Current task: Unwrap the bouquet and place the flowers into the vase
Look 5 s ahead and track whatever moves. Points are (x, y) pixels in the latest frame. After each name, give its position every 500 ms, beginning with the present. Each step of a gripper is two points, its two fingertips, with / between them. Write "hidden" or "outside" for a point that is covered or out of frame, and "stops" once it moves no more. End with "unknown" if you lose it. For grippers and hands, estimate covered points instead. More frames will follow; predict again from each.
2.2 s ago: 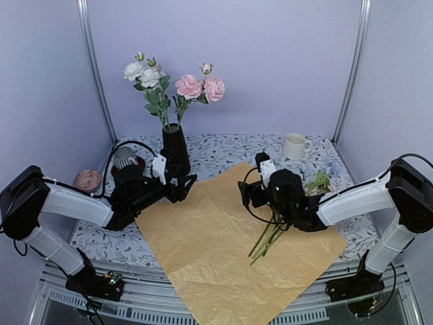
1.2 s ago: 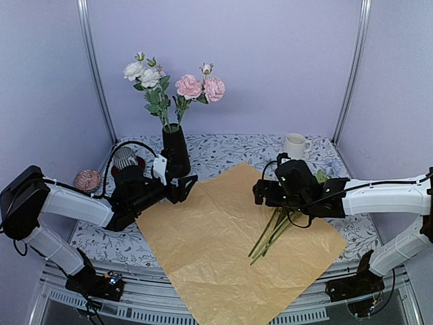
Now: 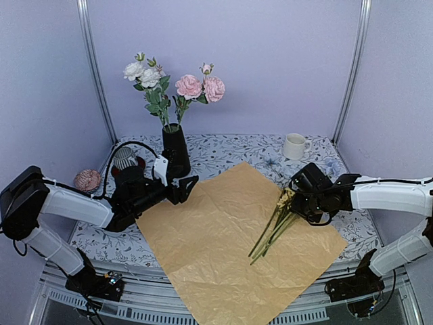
blue flower stem: (301, 204) (301, 204) (301, 204) (301, 204) (301, 204) (301, 204) (300, 199) (301, 197) (296, 181) (289, 161) (279, 183)
robot's right gripper: (292, 206)/(301, 211) (292, 204)/(301, 211) (292, 204)/(300, 210) (291, 205)/(299, 211) (290, 211)/(297, 216) (288, 211)/(293, 214) (294, 203)/(296, 205) (300, 198)/(302, 200) (305, 180)/(306, 181) (297, 171)/(298, 171) (286, 180)/(286, 180)

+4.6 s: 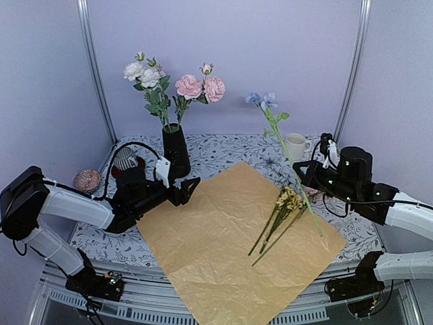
blue flower stem: (287, 156) (276, 193) (267, 203) (268, 203) (270, 198) (270, 156) (267, 118) (260, 128) (256, 133) (253, 135) (248, 138)
robot's right gripper: (295, 165)/(295, 166) (283, 194)/(283, 194) (272, 218)/(275, 218) (273, 224)/(280, 224) (275, 217)/(277, 217) (274, 184)/(275, 184) (272, 146)/(274, 146) (269, 168)/(270, 168) (265, 172)/(266, 171) (264, 172)/(265, 171) (258, 175)/(259, 174)

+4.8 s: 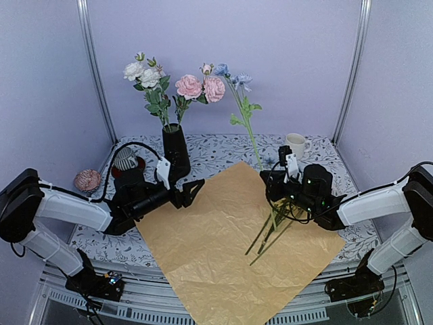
blue flower stem: (252, 137) (241, 140) (234, 140) (248, 136) (252, 142) (239, 174) (231, 193) (231, 193) (231, 193) (231, 193) (242, 187)
robot's left gripper: (189, 169)/(204, 181) (192, 165)/(205, 173) (210, 162)/(221, 169) (229, 161)/(239, 167) (245, 156)/(254, 162) (248, 156)/(257, 160) (234, 173)/(243, 178) (201, 177)/(211, 184) (184, 179)/(196, 185) (184, 183)/(195, 189) (184, 185)/(196, 191)
robot's right gripper: (261, 173)/(262, 173) (253, 177)/(254, 177) (248, 179)/(249, 179) (258, 177)/(259, 176) (266, 175)/(267, 174) (266, 174)/(267, 173) (265, 172)/(268, 171) (258, 190)/(266, 187) (248, 205)/(258, 202) (247, 216)/(256, 214) (250, 216)/(251, 216)

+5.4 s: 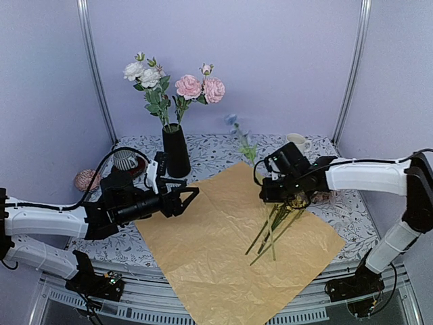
blue flower stem: (257, 179) (251, 133) (236, 109) (204, 122) (193, 128) (172, 127) (151, 105) (131, 75) (136, 44) (149, 61) (158, 84)
robot's left gripper: (186, 184)/(198, 190) (193, 176)/(205, 183) (199, 161)/(208, 172) (209, 155)/(214, 167) (212, 162)/(212, 162) (195, 160)/(195, 161) (155, 140)/(156, 140) (143, 94)/(144, 94) (143, 57)/(144, 57) (155, 76)/(155, 76) (167, 113)/(168, 113)
robot's right gripper: (261, 196)/(262, 196) (274, 149)/(275, 149) (243, 166)/(244, 165) (223, 184)/(223, 183) (213, 193)/(216, 187) (218, 190)/(230, 173) (245, 187)/(267, 169) (248, 195)/(271, 178) (247, 193)/(270, 176) stops

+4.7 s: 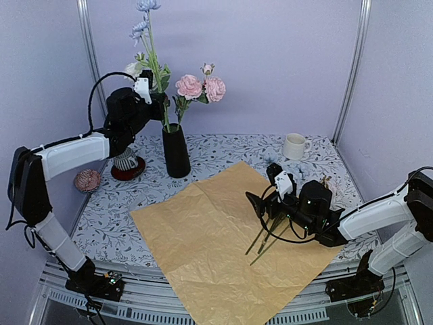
blue flower stem: (155, 73) (161, 93) (167, 94) (173, 94) (177, 95) stops
pale pink rose stem: (300, 214) (300, 214) (300, 214) (300, 214) (300, 214) (300, 214) (300, 214) (300, 214) (300, 214) (303, 210) (315, 195)
robot's left gripper: (162, 96)/(163, 96) (165, 117)/(171, 117) (166, 128)/(175, 129) (156, 137)/(171, 138) (163, 159)/(180, 167) (160, 160)/(176, 169) (161, 160)/(177, 169) (161, 160)/(177, 170) (163, 162)/(179, 172) stops
robot's right gripper: (247, 193)/(270, 176) (246, 192)/(269, 174) (246, 192)/(269, 175) (244, 193)/(267, 175) (239, 185)/(263, 175) (258, 193)/(271, 196) (282, 215)/(290, 220) (285, 219)/(292, 225) (285, 223)/(291, 228) (287, 224)/(288, 225) (305, 205)/(306, 206)

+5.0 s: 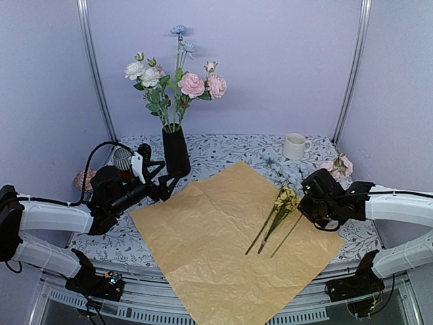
pale pink rose stem: (316, 198) (296, 149) (240, 148) (220, 150) (200, 153) (186, 153) (180, 148) (168, 130) (150, 102) (137, 77) (138, 63)
robot's left gripper: (165, 163)/(181, 174) (167, 163)/(182, 174) (179, 169)/(191, 181) (190, 171)/(193, 190) (197, 180)/(198, 197) (201, 186)/(201, 186) (196, 180)/(196, 180) (188, 173)/(188, 173) (165, 128)/(165, 128) (148, 94)/(148, 94) (152, 75)/(152, 75)
robot's right gripper: (304, 208)/(305, 209) (289, 171)/(289, 172) (243, 182)/(244, 182) (219, 194)/(220, 193) (202, 197)/(202, 196) (198, 200)/(201, 197) (219, 187)/(235, 176) (269, 174)/(289, 169) (266, 175)/(285, 170) stops

